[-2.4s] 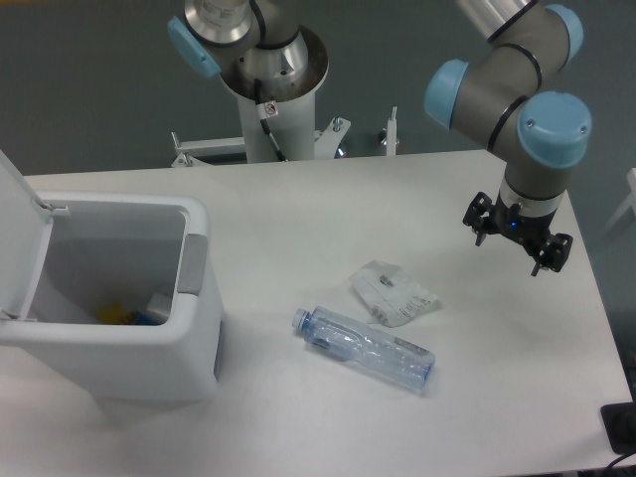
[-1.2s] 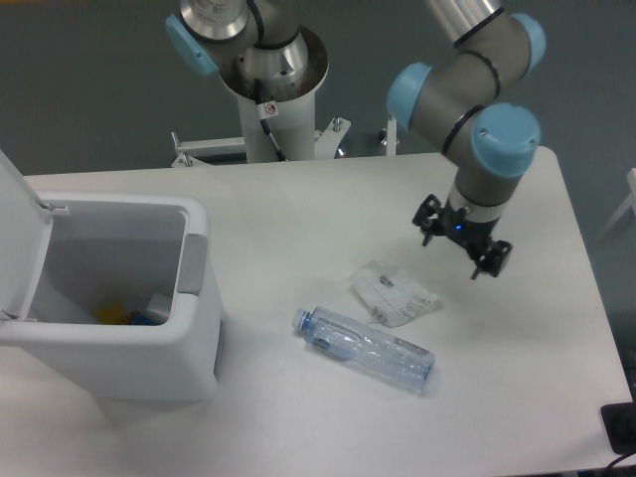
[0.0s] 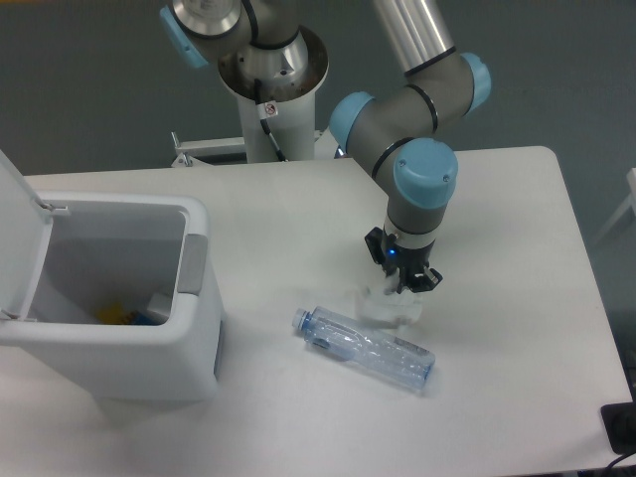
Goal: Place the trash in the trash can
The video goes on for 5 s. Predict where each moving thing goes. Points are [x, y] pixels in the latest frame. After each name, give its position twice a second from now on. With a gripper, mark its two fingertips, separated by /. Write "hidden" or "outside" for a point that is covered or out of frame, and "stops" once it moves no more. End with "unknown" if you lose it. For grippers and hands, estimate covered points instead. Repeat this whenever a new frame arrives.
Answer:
white plastic wrapper: [389, 306] [392, 304] [380, 308] [333, 287] [250, 241] [156, 233] [133, 257] [131, 287] [129, 304] stops
gripper: [399, 288]/[388, 278] [405, 284]/[405, 284] [398, 296]/[398, 296] [354, 271]/[354, 271] [270, 203]/[270, 203] [172, 200]/[170, 199] [144, 243]/[90, 194] [259, 251]/[185, 217] [377, 285]/[311, 272] [424, 312]/[370, 321] [434, 324]/[389, 346]

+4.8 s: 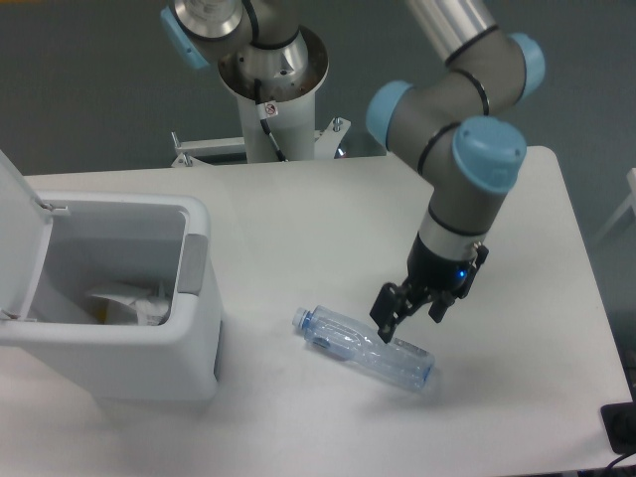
clear plastic bottle: [367, 349] [367, 343] [367, 337] [368, 332] [376, 329] [390, 331] [392, 337] [320, 323] [205, 308] [131, 298] [113, 305]
gripper: [431, 318]/[385, 337] [432, 344]/[390, 371] [429, 350]/[388, 380] [417, 364]/[397, 380] [416, 365]/[401, 377] [432, 364]/[415, 376] [459, 373]/[437, 382] [399, 354]/[369, 354] [225, 333]/[186, 322] [133, 338]/[60, 308] [146, 335]/[50, 295]

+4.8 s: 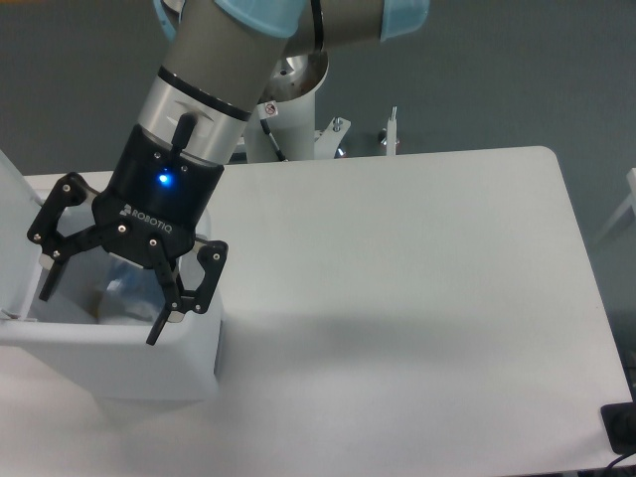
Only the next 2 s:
clear plastic bottle: [129, 293] [104, 311] stops
gripper: [142, 334]/[46, 293] [251, 353]/[159, 321] [475, 334]/[397, 319] [540, 297]/[467, 286] [558, 267]/[497, 245]

